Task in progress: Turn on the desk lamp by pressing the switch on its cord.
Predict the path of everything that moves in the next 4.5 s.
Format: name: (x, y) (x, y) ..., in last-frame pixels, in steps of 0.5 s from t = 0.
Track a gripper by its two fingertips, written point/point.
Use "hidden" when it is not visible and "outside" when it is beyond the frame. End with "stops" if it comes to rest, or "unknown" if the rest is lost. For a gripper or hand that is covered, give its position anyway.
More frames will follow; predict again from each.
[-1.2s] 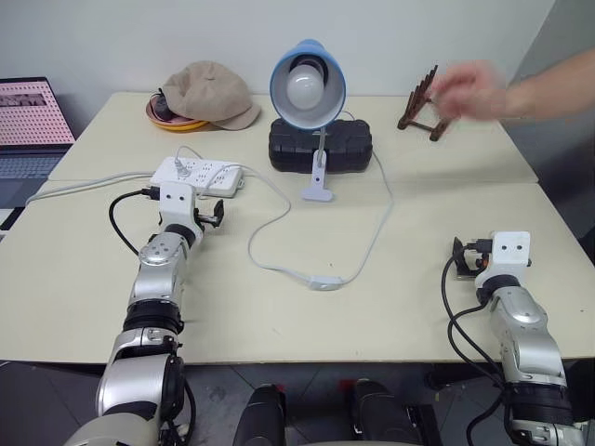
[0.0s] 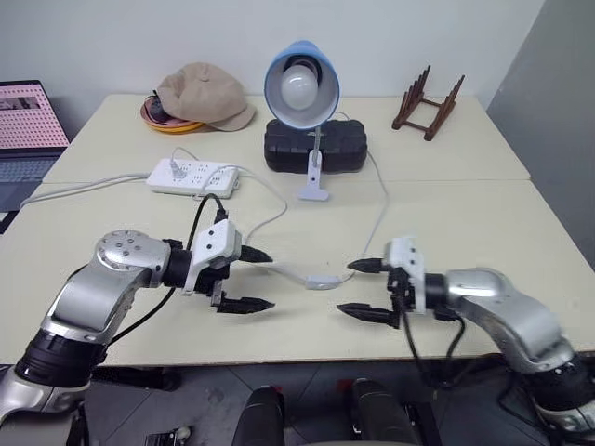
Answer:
white inline cord switch: (323, 282) (329, 266) (335, 245) (341, 230) (342, 237) (342, 237) (343, 237) (343, 237) (347, 240) (351, 245)
left gripper: (273, 260)/(275, 305) (278, 253)/(284, 290) (284, 248)/(295, 277) (297, 239)/(313, 258) (322, 226)/(343, 236) (322, 228)/(343, 236) (324, 231)/(341, 237) (311, 228)/(327, 244) (285, 218)/(306, 249) (281, 220)/(300, 256)
right gripper: (337, 307)/(347, 266) (337, 284)/(346, 254) (341, 260)/(352, 242) (346, 243)/(357, 235) (348, 250)/(358, 242) (348, 251)/(359, 242) (349, 251)/(359, 242) (349, 249)/(358, 241) (350, 250)/(355, 238) (350, 256)/(354, 237)

